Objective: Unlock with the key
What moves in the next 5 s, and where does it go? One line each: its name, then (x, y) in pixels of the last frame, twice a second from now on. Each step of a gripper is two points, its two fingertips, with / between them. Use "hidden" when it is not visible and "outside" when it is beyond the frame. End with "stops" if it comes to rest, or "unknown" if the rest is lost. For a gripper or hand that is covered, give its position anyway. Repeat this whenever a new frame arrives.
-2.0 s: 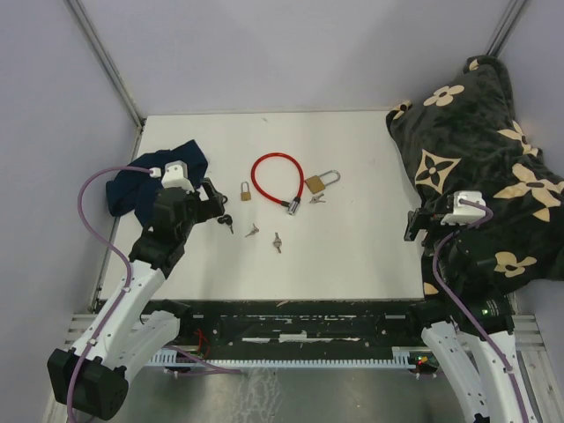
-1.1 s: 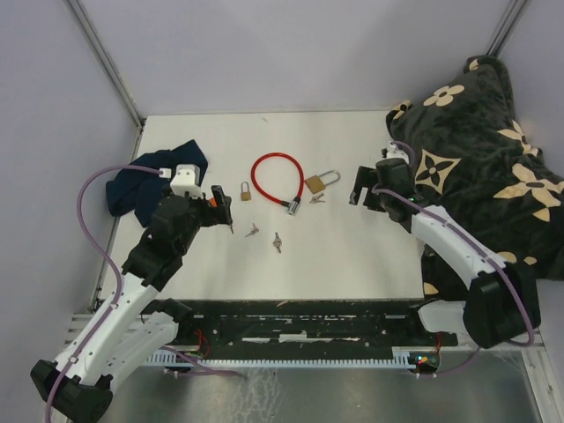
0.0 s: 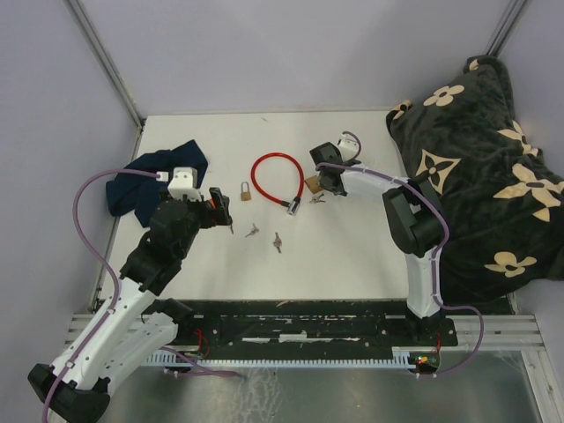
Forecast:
large brass padlock: (321, 182) (324, 188) (329, 202) (330, 224) (323, 221) (323, 221) (323, 221) (323, 221) (323, 221) (323, 221) hidden
silver keys on a ring: (317, 199) (323, 205) (335, 217) (352, 232) (352, 232) (352, 232) (352, 232) (351, 233) (342, 241) (327, 243) (312, 241)
robot's left gripper: (194, 197)/(226, 197) (194, 197)/(226, 197) (196, 199)/(228, 199) (201, 200)/(231, 201) (204, 202)/(235, 204) (221, 211)/(249, 211) (237, 218)/(261, 216) (252, 222)/(273, 219) (265, 224)/(283, 218) (276, 232)/(291, 221) (290, 233)/(304, 222)
robot's right gripper: (329, 182)/(343, 187) (329, 184)/(338, 187) (338, 201)/(340, 201) (334, 216)/(334, 216) (323, 216)/(331, 214) (345, 230)/(358, 227) (349, 233)/(361, 232) (352, 230)/(352, 230) (346, 233)/(346, 233) (327, 234)/(327, 234) (313, 238)/(313, 238)

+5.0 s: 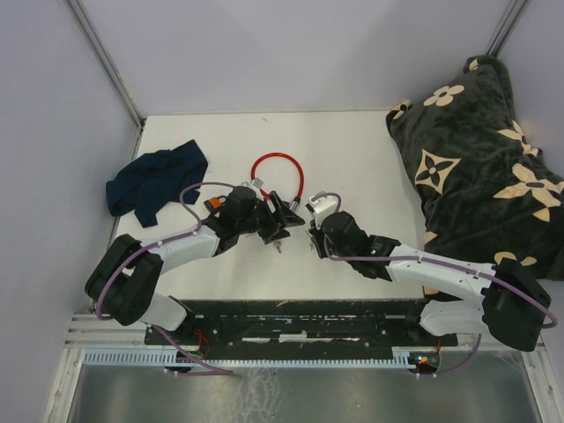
silver keys on a ring: (312, 241) hidden hidden (304, 207) (309, 203) (312, 205) (314, 209) (314, 210) (332, 223) (349, 226) (357, 227)
robot's left gripper: (290, 233)/(303, 221) (297, 235)/(306, 228) (303, 228)/(303, 228) (300, 198)/(300, 198) (308, 192)/(308, 192) (309, 191)/(309, 191) (309, 190)/(309, 190) (304, 187)/(310, 192) (291, 214)/(307, 211) (301, 229)/(328, 227) (307, 222)/(334, 221)
robot's right gripper: (313, 238)/(313, 238) (307, 242)/(307, 242) (305, 239)/(307, 238) (311, 219)/(329, 207) (314, 204)/(323, 194) (311, 205)/(314, 198) (313, 202)/(313, 202) (314, 206)/(314, 206) (336, 221)/(336, 221) (353, 227)/(353, 227) (361, 230)/(361, 230)

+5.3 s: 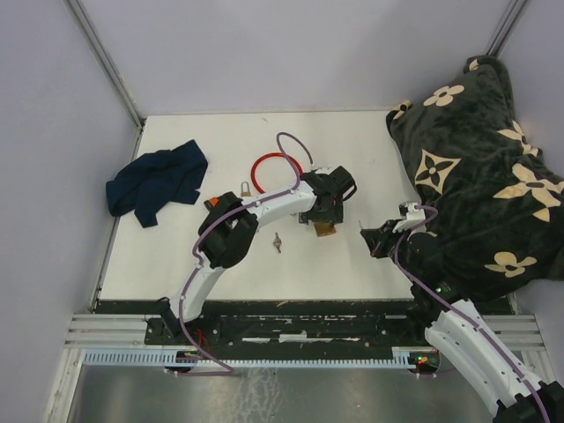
large brass padlock: (323, 221) (307, 231) (303, 234) (302, 231) (303, 224) (306, 222) (308, 221) stops
silver keys on a ring: (361, 228) (357, 233) (354, 236) (350, 239) (340, 243) (332, 243) (324, 241) stops
robot's left gripper: (308, 222)/(332, 223) (296, 235)/(314, 237) (290, 236)/(313, 240) (294, 237)/(311, 240) (297, 233)/(313, 228) (307, 229)/(321, 220) (308, 230)/(322, 220) (309, 229)/(322, 220) stops
robot's right gripper: (363, 230)/(363, 230) (358, 235)/(358, 235) (355, 239)/(355, 239) (352, 241)/(352, 241) (342, 242)/(342, 242) (330, 244)/(330, 244) (324, 240)/(324, 240) (323, 238)/(323, 238) stops

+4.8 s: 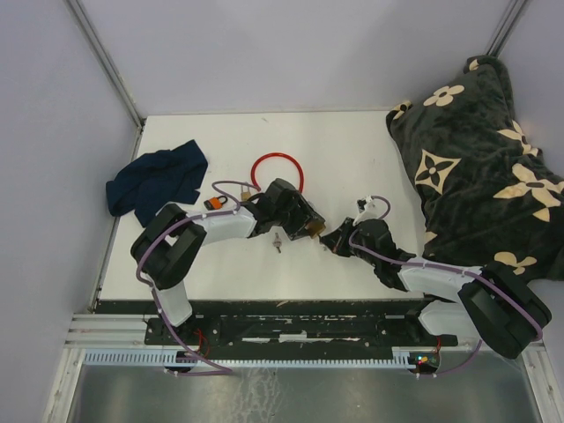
large brass padlock: (309, 222) (310, 217) (312, 208) (315, 201) (317, 201) (309, 207) (310, 207) (311, 200) (311, 205) stops
silver keys on a ring: (321, 241) (320, 236) (320, 228) (318, 226) (313, 231) (299, 232) (298, 230) (300, 227) (300, 231) stops
robot's left gripper: (312, 232)/(324, 221) (313, 231)/(325, 219) (315, 220)/(323, 209) (318, 205)/(323, 196) (315, 213)/(324, 208) (301, 221)/(313, 223) (304, 221)/(313, 224) (304, 207)/(311, 207) (302, 218)/(311, 220) (304, 215)/(313, 218) (310, 213)/(317, 216)
robot's right gripper: (323, 237)/(323, 237) (322, 231)/(322, 231) (321, 222)/(321, 222) (317, 211)/(317, 211) (318, 221)/(324, 222) (331, 219)/(340, 218) (322, 205)/(331, 205) (325, 203)/(333, 202) (317, 194)/(327, 193) (322, 204)/(325, 204) (324, 209)/(332, 208)

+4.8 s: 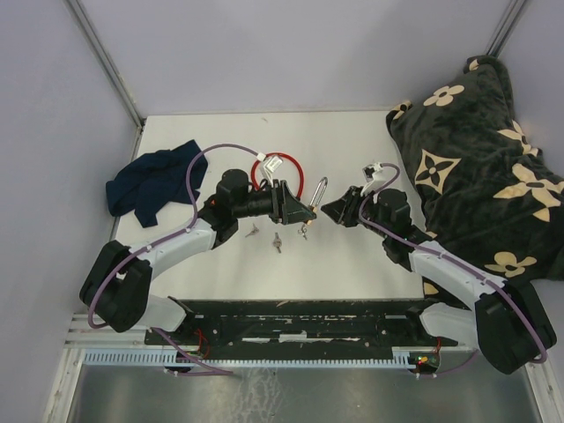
large brass padlock: (315, 204) (315, 207) (328, 211) (339, 214) (345, 214) (345, 214) (345, 214) (345, 214) (345, 214) (345, 214) hidden
silver keys on a ring: (303, 231) (302, 232) (316, 229) (324, 229) (333, 229) (333, 229) (333, 229) (333, 229) hidden hidden hidden
robot's left gripper: (309, 212)/(316, 215) (309, 215)/(320, 216) (314, 217)/(330, 221) (337, 216)/(354, 221) (320, 205)/(345, 209) (261, 210)/(286, 209) (262, 231)/(280, 231) (269, 239)/(283, 239) (278, 238)/(280, 238) (280, 235)/(280, 235) (280, 231)/(280, 231)
robot's right gripper: (323, 207)/(327, 207) (343, 209)/(356, 208) (360, 219)/(377, 219) (362, 223)/(379, 222) (356, 226)/(375, 224) (336, 233)/(354, 229) (323, 240)/(342, 234) (323, 241)/(341, 236) (321, 243)/(339, 237) (313, 243)/(330, 237) (304, 243)/(321, 238)

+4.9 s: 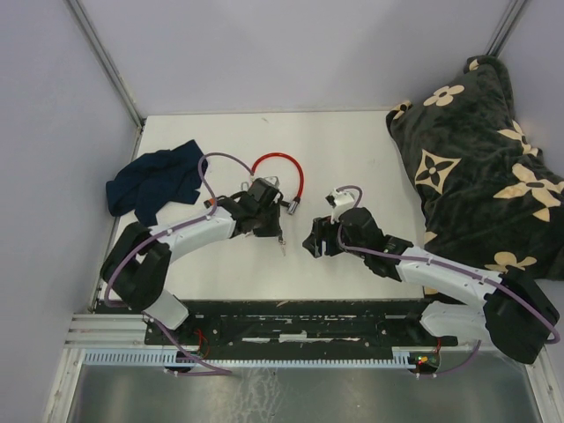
silver keys on a ring: (282, 243) (288, 223) (291, 212) (293, 209) (293, 209) (295, 210) (308, 212) (319, 218) (323, 224) (324, 227) (327, 235)
red cable lock: (278, 182) (278, 182) (278, 182) (278, 182) (278, 182) (278, 182) (278, 182) (278, 182) (278, 182) (278, 185) (280, 199)
robot's left gripper: (280, 232)/(280, 232) (286, 211)/(286, 211) (290, 201)/(290, 201) (292, 199)/(292, 199) (292, 199)/(292, 199) (292, 199)/(292, 199) (277, 198)/(294, 196) (276, 199)/(298, 204) (285, 195)/(302, 204) (293, 206)/(301, 210) (301, 221)/(307, 222)
robot's right gripper: (304, 243)/(321, 237) (296, 230)/(309, 225) (299, 212)/(307, 207) (292, 210)/(297, 207) (293, 208)/(295, 206) (294, 206)/(294, 206) (309, 208)/(309, 208) (322, 217)/(322, 217) (325, 221)/(325, 221) (327, 224)/(327, 224) (331, 235)/(331, 235)

